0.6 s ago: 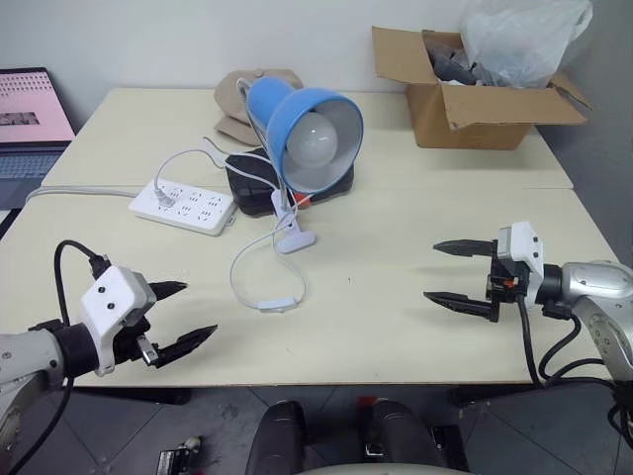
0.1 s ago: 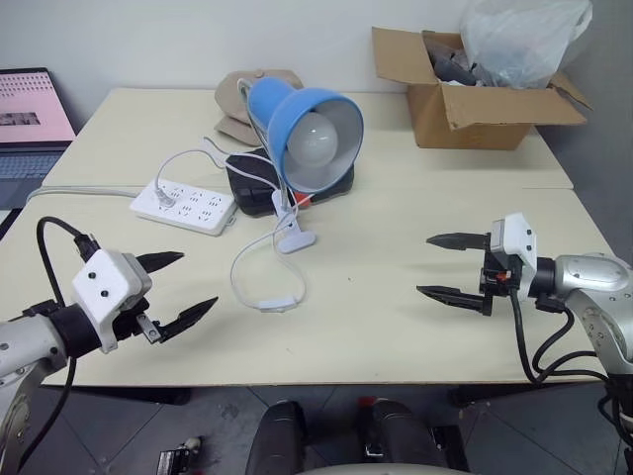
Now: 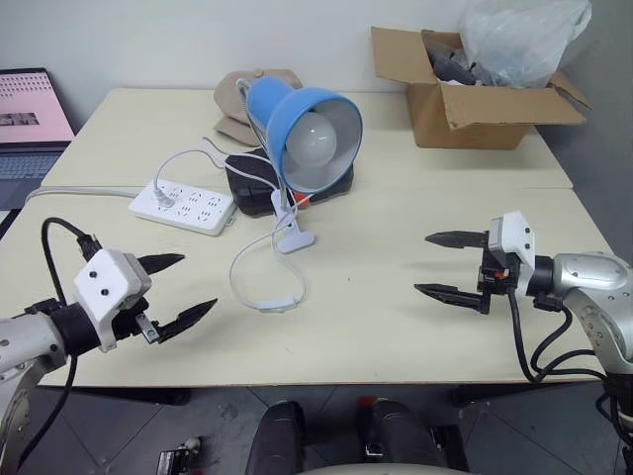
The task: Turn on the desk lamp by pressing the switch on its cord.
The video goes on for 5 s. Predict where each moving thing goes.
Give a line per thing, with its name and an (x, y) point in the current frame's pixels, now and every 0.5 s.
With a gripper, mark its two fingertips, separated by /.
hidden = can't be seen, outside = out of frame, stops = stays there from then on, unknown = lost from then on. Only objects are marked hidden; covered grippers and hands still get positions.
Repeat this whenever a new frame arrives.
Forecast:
white inline cord switch: (277, 304) (277, 304) (277, 304) (278, 302) (298, 290) (330, 274) (344, 274) (350, 275) stops
left gripper: (185, 256)/(218, 299) (228, 270)/(243, 314) (264, 283)/(265, 324) (270, 292)/(271, 314) (289, 286)/(291, 299) (319, 270)/(322, 284) (333, 271)/(336, 284) stops
right gripper: (424, 238)/(413, 285) (414, 249)/(404, 297) (406, 258)/(397, 307) (407, 260)/(397, 309) (408, 256)/(398, 306) (398, 251)/(389, 301) (366, 249)/(359, 297) (352, 254)/(346, 295) (349, 268)/(347, 289) (347, 269)/(347, 281) (348, 260)/(347, 284)

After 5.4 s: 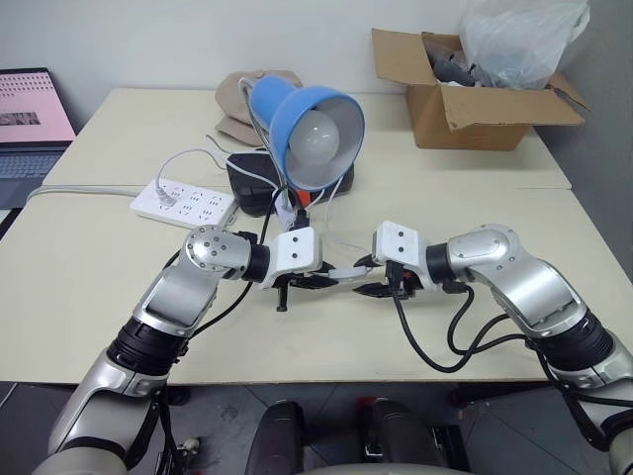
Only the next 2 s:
white inline cord switch: (348, 273) (347, 274) (347, 277) (348, 276) (361, 262)
left gripper: (336, 268)/(339, 282) (336, 269)/(339, 283) (336, 272)/(338, 285) (337, 271)/(339, 284) (350, 259)/(353, 270)
right gripper: (353, 265)/(352, 290) (351, 266)/(349, 285) (351, 270)/(350, 285) (365, 238)/(361, 284) (409, 253)/(393, 300)

